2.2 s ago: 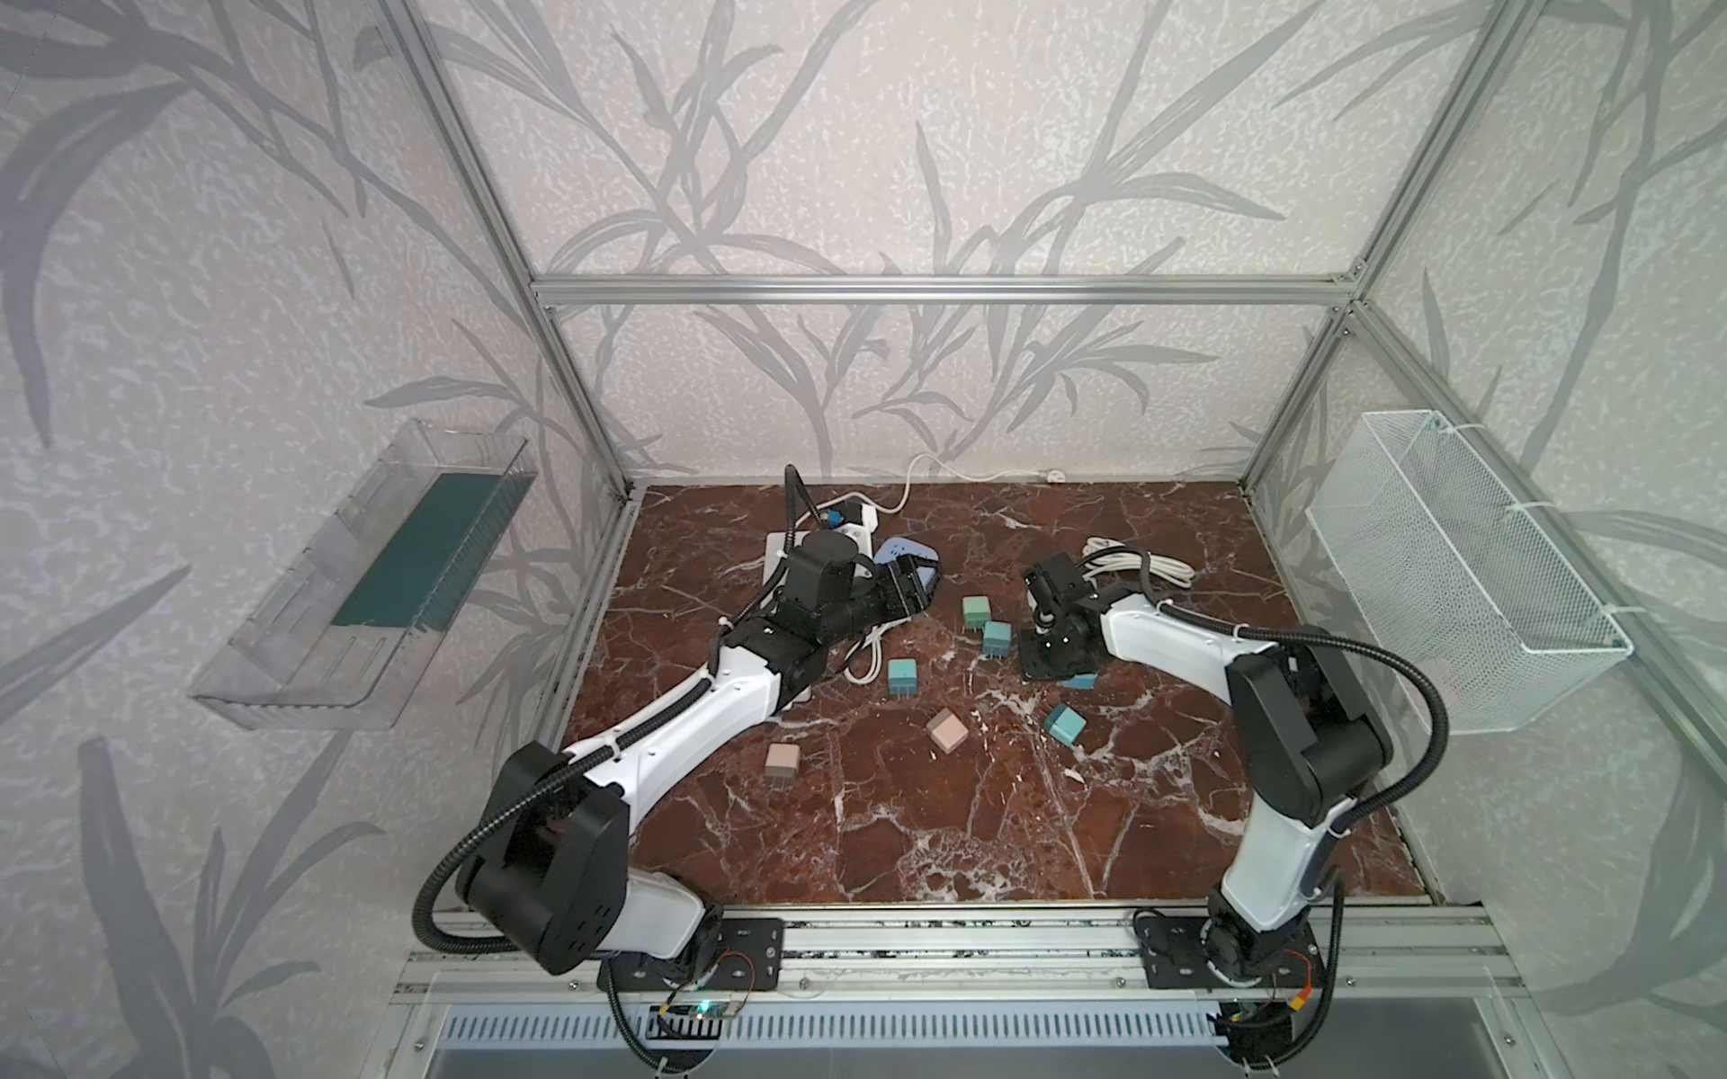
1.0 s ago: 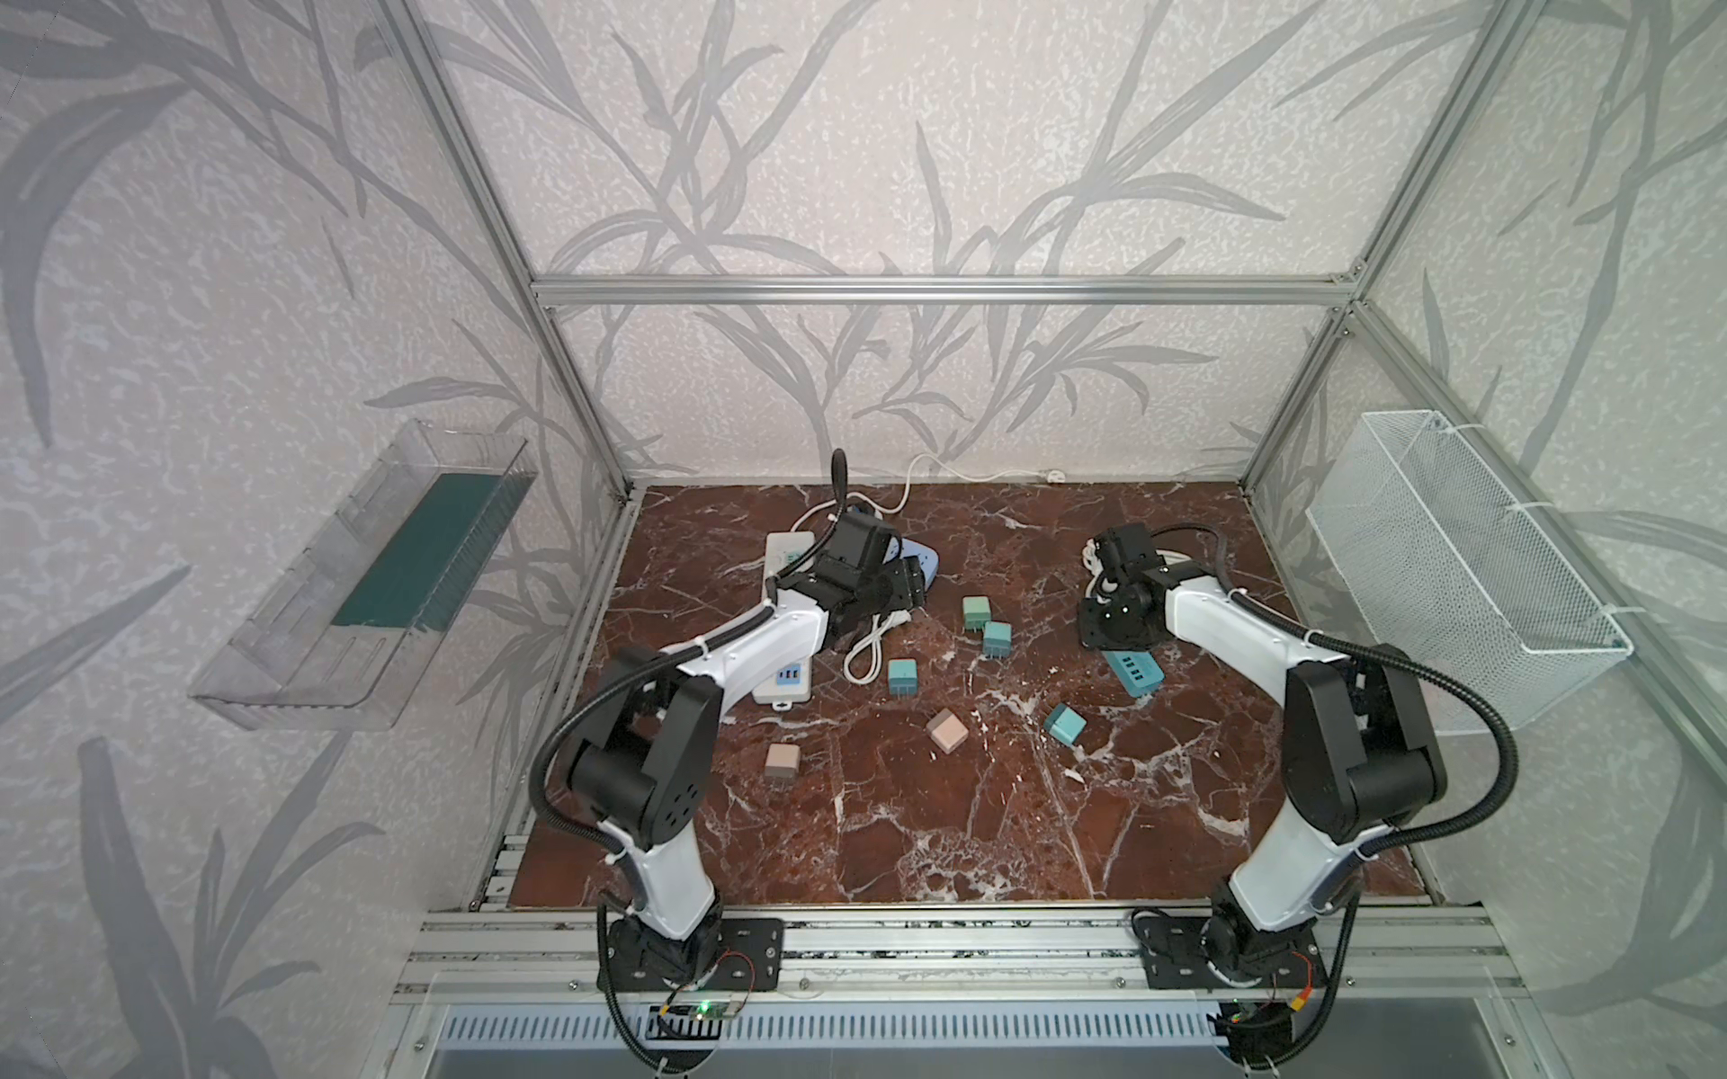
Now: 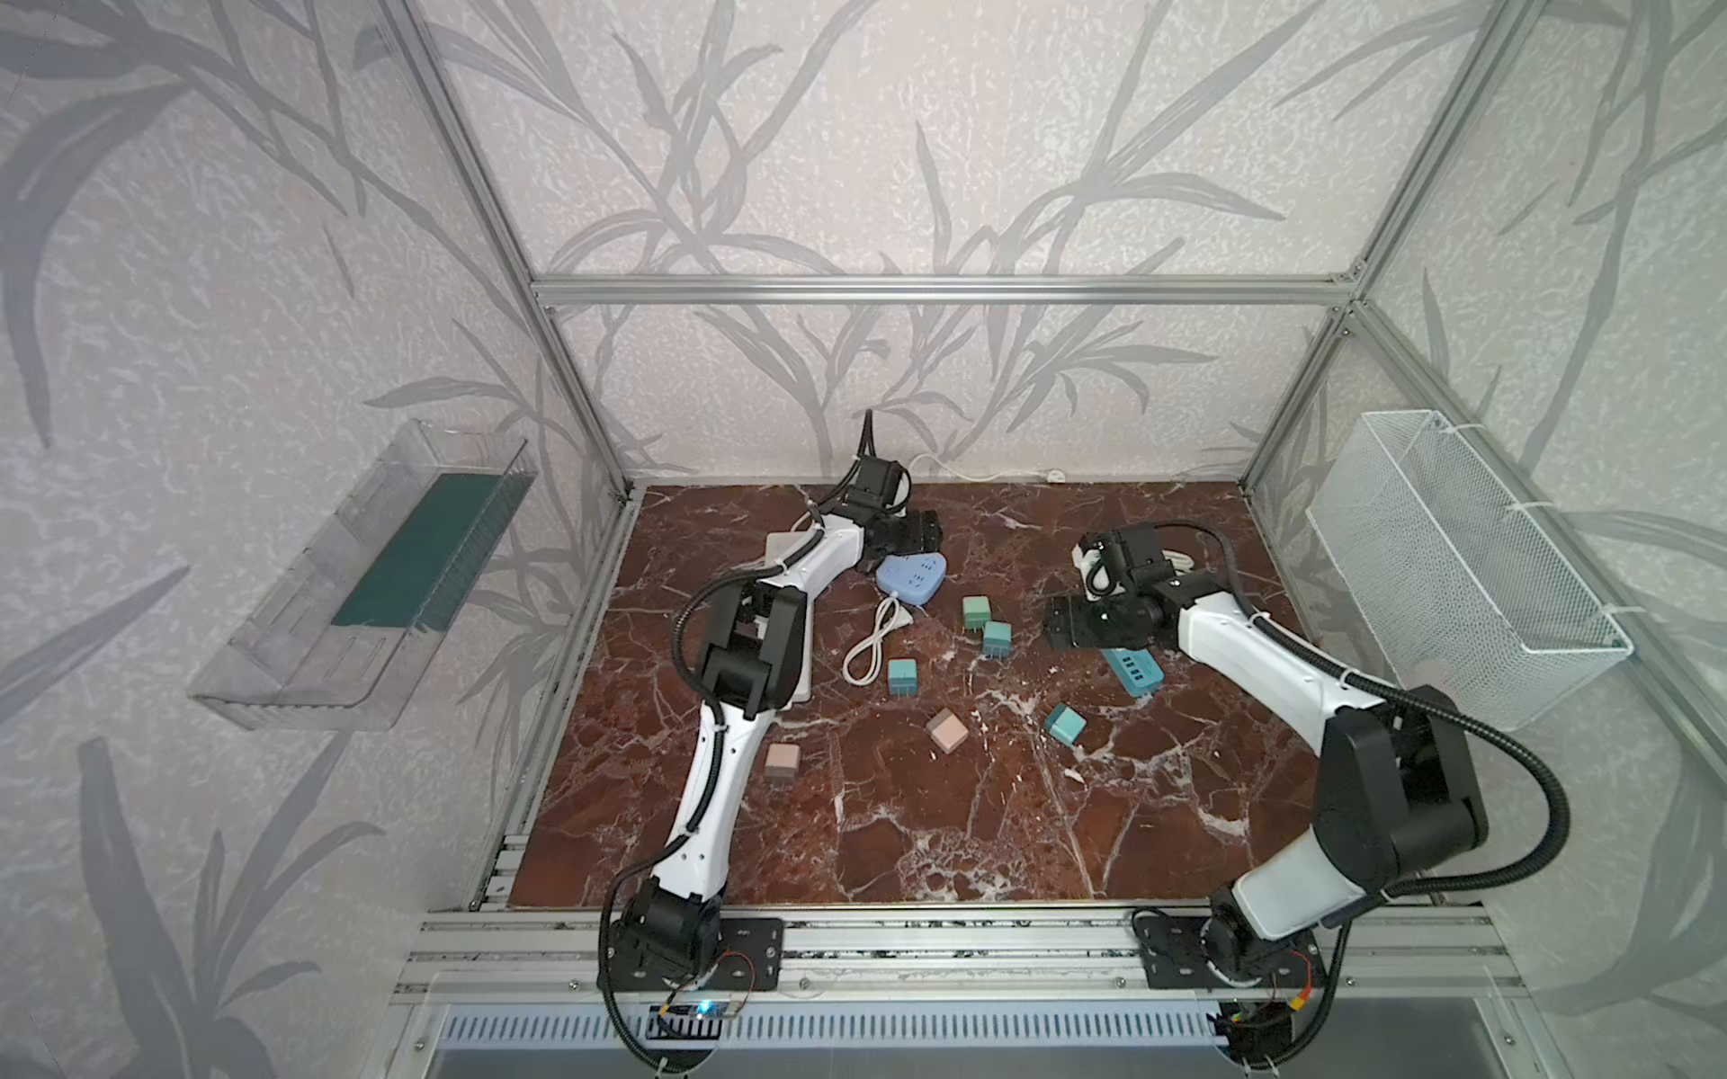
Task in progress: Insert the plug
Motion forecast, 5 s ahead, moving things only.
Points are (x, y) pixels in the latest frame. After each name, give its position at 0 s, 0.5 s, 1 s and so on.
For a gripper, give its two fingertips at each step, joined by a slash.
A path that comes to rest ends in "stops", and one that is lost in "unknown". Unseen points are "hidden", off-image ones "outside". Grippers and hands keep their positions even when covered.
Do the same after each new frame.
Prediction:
blue square socket block: (912, 577) (940, 607) (968, 637) (985, 655) stops
pink cube plug: (947, 731) (947, 731) (947, 731) (947, 731) (947, 731) (947, 731) hidden hidden (936, 766) (934, 758) hidden
green cube plug: (974, 612) (996, 619) (1018, 625) stops
teal cube plug: (996, 639) (1009, 660) (1023, 681) (1031, 693) (1031, 693) hidden hidden hidden (1031, 693) hidden (1031, 693)
robot's left gripper: (901, 542)/(944, 537) (957, 584)/(994, 583) (984, 611)/(1016, 615) (929, 561)/(972, 566) (883, 650)/(926, 652) (849, 684)/(898, 683) (826, 673)/(878, 670) (822, 671)/(875, 669) (827, 672)/(880, 670) (855, 688)/(902, 693) (910, 726)/(958, 759)
robot's right gripper: (1044, 629)/(1095, 627) (1048, 627)/(1101, 626) (1064, 643)/(1111, 644) (1050, 694)/(1091, 691) (1028, 716)/(1073, 707) (961, 731)/(995, 708) (936, 746)/(956, 724) (929, 791)/(943, 766) (954, 783)/(982, 746) (975, 726)/(1012, 700) (1070, 684)/(1113, 682)

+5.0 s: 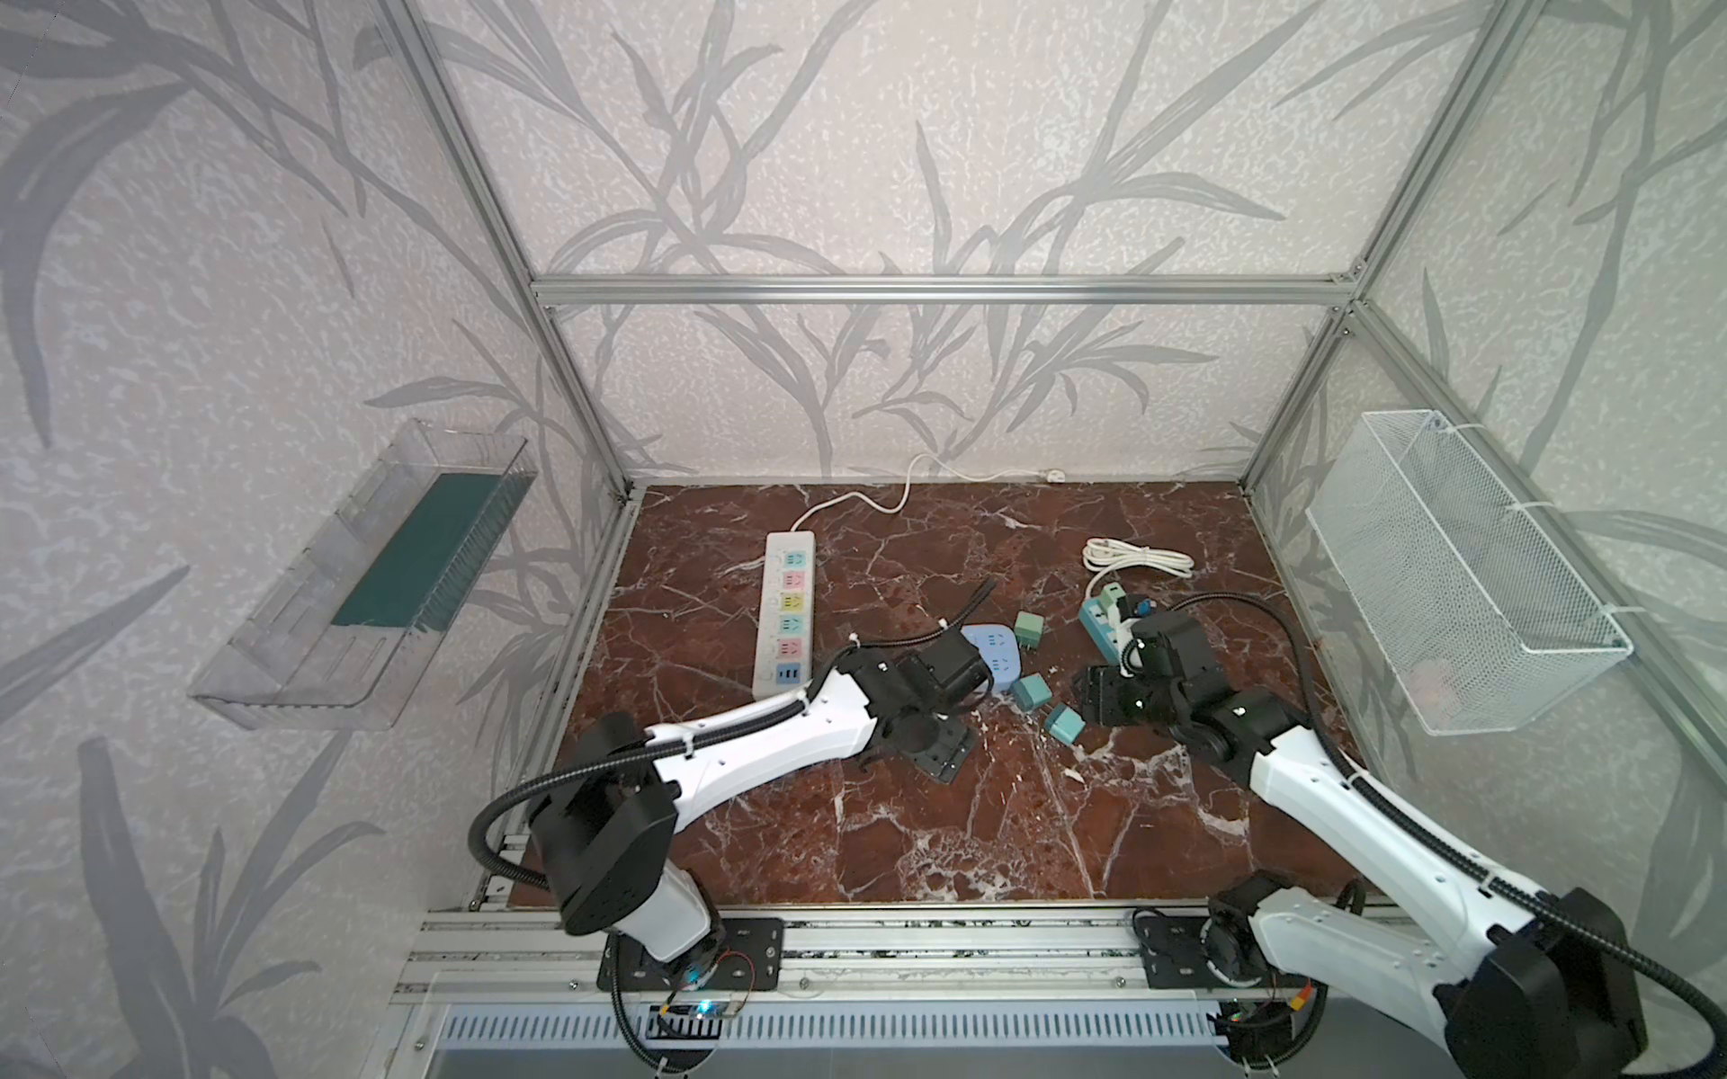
pink cube plug: hidden hidden hidden (974, 728) (998, 709) (1010, 713) (1012, 718) (1017, 672) hidden hidden hidden
robot's left gripper: (910, 726)/(958, 759) (911, 757)/(953, 792) (927, 761)/(955, 781) (947, 751)/(966, 767) (1002, 702)/(1018, 724) (1012, 709)/(1027, 733) (1011, 709)/(1025, 732) (954, 667)/(1001, 704) (815, 526)/(871, 513) (805, 576)/(847, 561) (818, 579)/(853, 563)
robot's right gripper: (1070, 684)/(1114, 682) (1062, 701)/(1106, 699) (1065, 707)/(1107, 706) (1063, 703)/(1098, 701) (1028, 693)/(1044, 688) (1010, 712)/(1032, 705) (1002, 716)/(1015, 712) (1009, 681)/(1021, 677) (1003, 632)/(1017, 628) (988, 623)/(1003, 619) (988, 624)/(1003, 622)

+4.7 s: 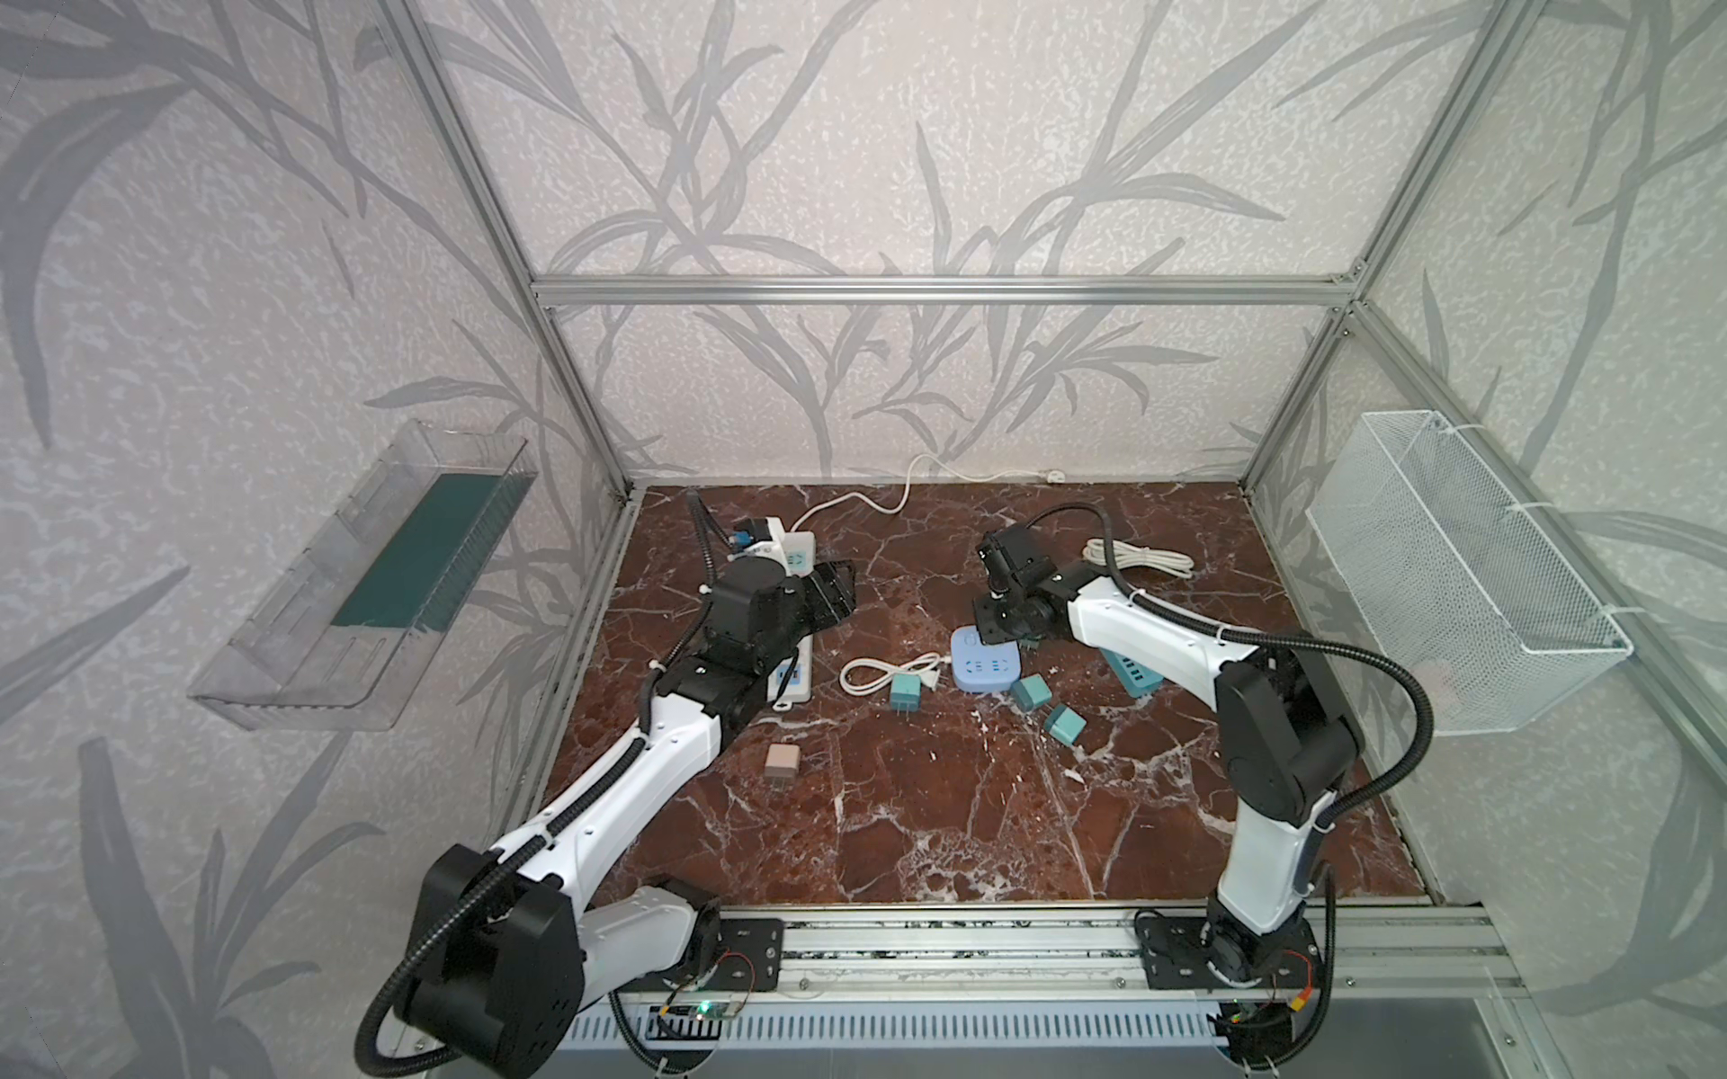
robot's left gripper: (814, 580)/(852, 565) (820, 579)/(854, 563) (819, 577)/(851, 560) (818, 576)/(848, 558) (811, 573)/(838, 554) (803, 564)/(830, 545) (806, 556)/(829, 537) (808, 544)/(829, 527) (811, 543)/(832, 526) (812, 546)/(833, 530) (882, 585)/(920, 581)
robot's right gripper: (987, 620)/(1001, 617) (988, 626)/(1003, 624) (990, 628)/(1006, 626) (989, 631)/(1004, 630) (982, 619)/(997, 619) (964, 604)/(978, 602) (951, 614)/(983, 607) (971, 576)/(1001, 571) (975, 593)/(1004, 588) (984, 595)/(1016, 590) (1036, 666)/(1074, 663)

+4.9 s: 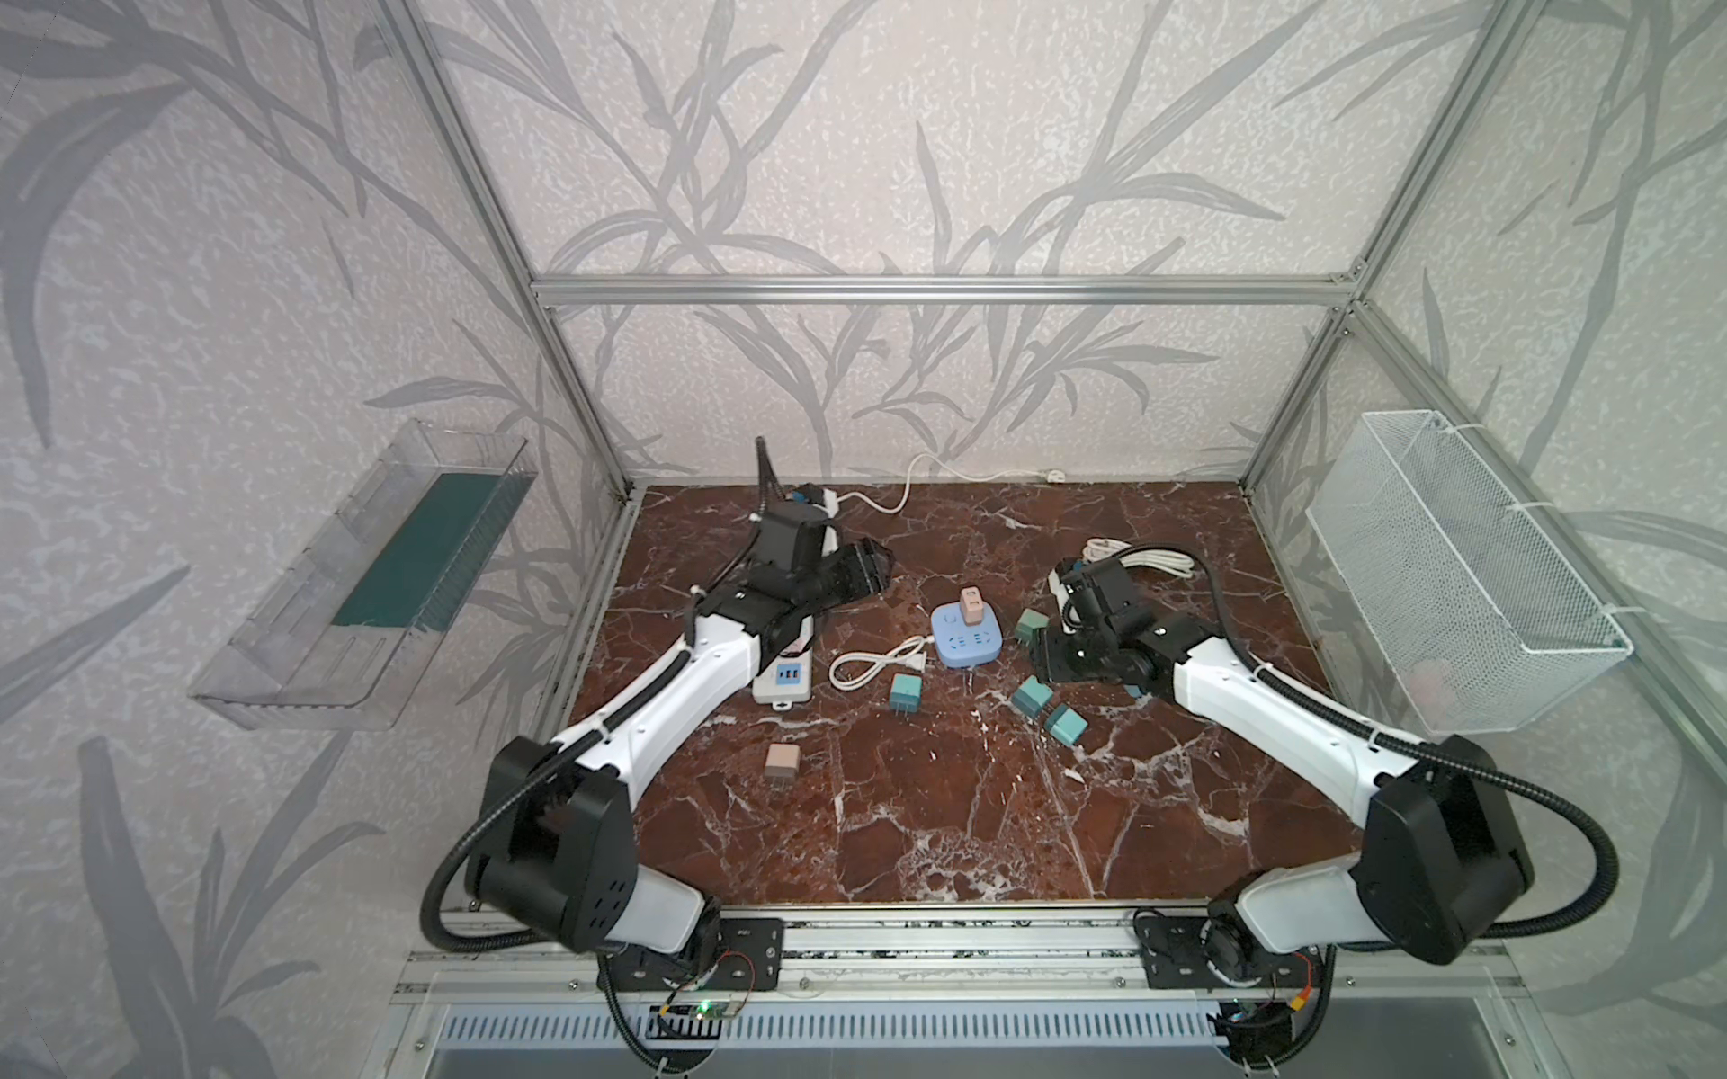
teal cube plug: (904, 691) (904, 691) hidden hidden hidden (998, 685) (1009, 693) (1014, 672) (1020, 639) hidden hidden
robot's left gripper: (860, 569)/(894, 558) (902, 674)/(944, 688) (889, 704)/(925, 718) (902, 698)/(924, 706) (938, 690)/(960, 702) (994, 677)/(1012, 698) (1003, 682)/(1020, 705) (995, 673)/(1023, 709) (860, 513)/(924, 524) (792, 596)/(830, 573) (798, 591)/(830, 567)
robot's right gripper: (1030, 654)/(1067, 651) (1038, 675)/(1079, 672) (1035, 682)/(1076, 679) (1035, 687)/(1075, 683) (1034, 679)/(1066, 675) (1011, 683)/(1034, 678) (997, 696)/(1017, 691) (998, 691)/(1011, 688) (1007, 629)/(1021, 625) (971, 641)/(986, 637) (957, 622)/(971, 619)

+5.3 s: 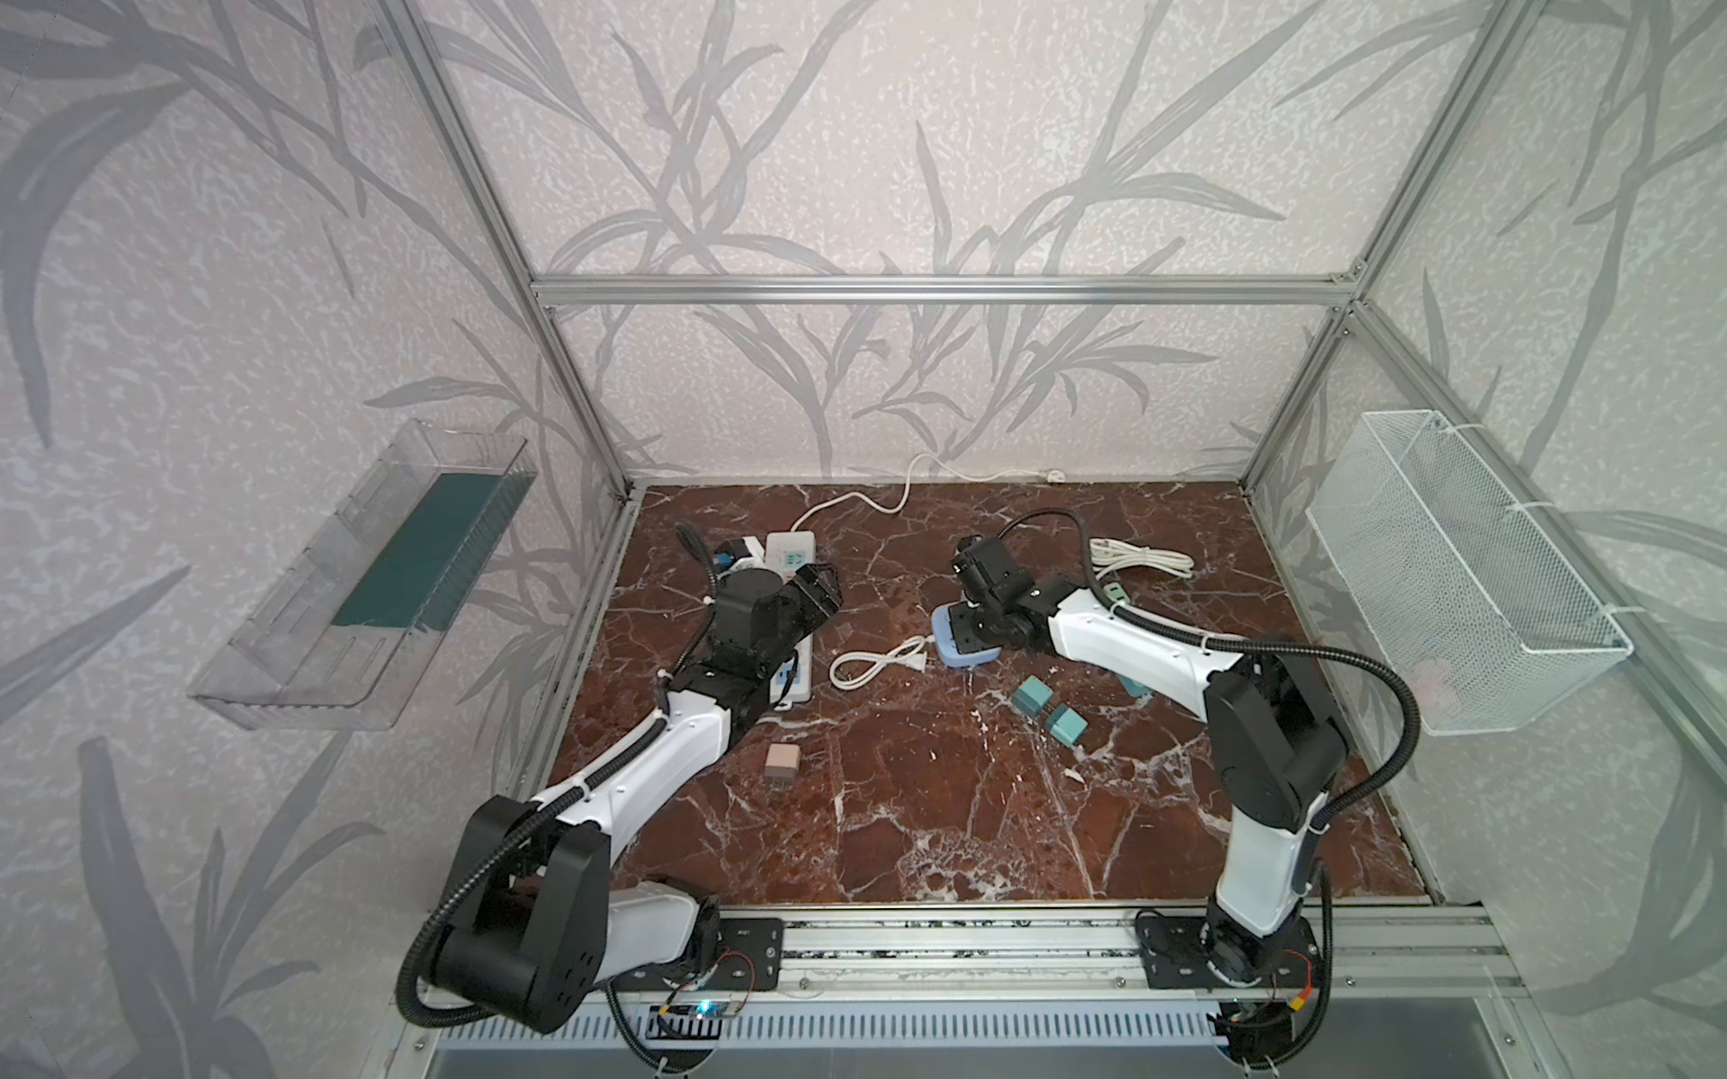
blue square socket block: (966, 637) (966, 637) (966, 637) (966, 637) (966, 636) (966, 634) (966, 631) (961, 602) (974, 568) stops
robot's right gripper: (963, 626)/(977, 622) (960, 628)/(975, 625) (959, 630)/(974, 626) (958, 636)/(973, 633) (958, 632)/(972, 629) (960, 634)/(975, 632) (958, 633)/(973, 631) (952, 600)/(967, 598) (966, 561)/(980, 559) (970, 566)/(1002, 560) (977, 524)/(1007, 521)

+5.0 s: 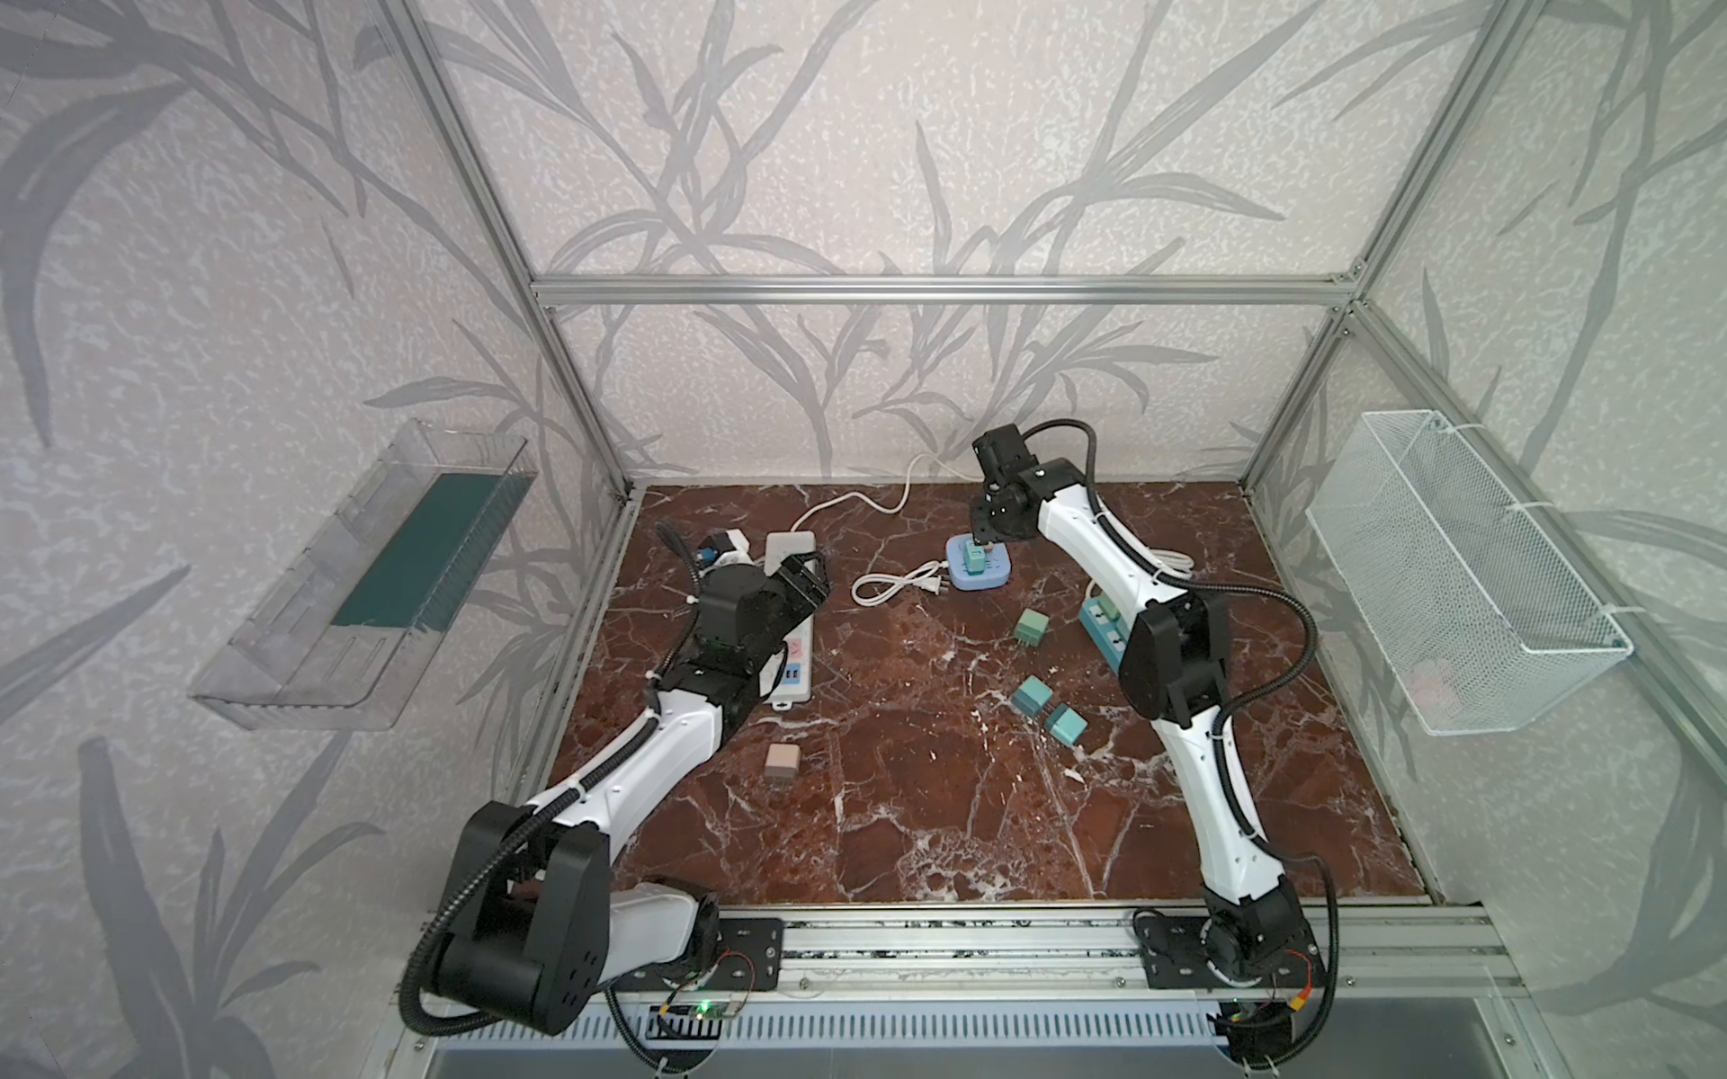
white power strip: (785, 618) (785, 618) (785, 618) (789, 619) (807, 627) (825, 635) (841, 680) (849, 700) stops
robot's left gripper: (790, 581)/(819, 556) (788, 581)/(816, 556) (761, 586)/(803, 558) (759, 589)/(818, 577) (761, 638)/(819, 632) (802, 653)/(848, 645) (834, 714)/(881, 697) (834, 724)/(894, 710) (764, 719)/(832, 702) (756, 758)/(805, 745) (774, 773)/(809, 766)
robot's right gripper: (977, 528)/(1006, 525) (980, 541)/(1008, 538) (982, 588)/(1010, 588) (993, 624)/(1038, 623) (1008, 668)/(1060, 663) (1018, 668)/(1071, 660) (1028, 676)/(1080, 668) (1036, 704)/(1089, 695) stops

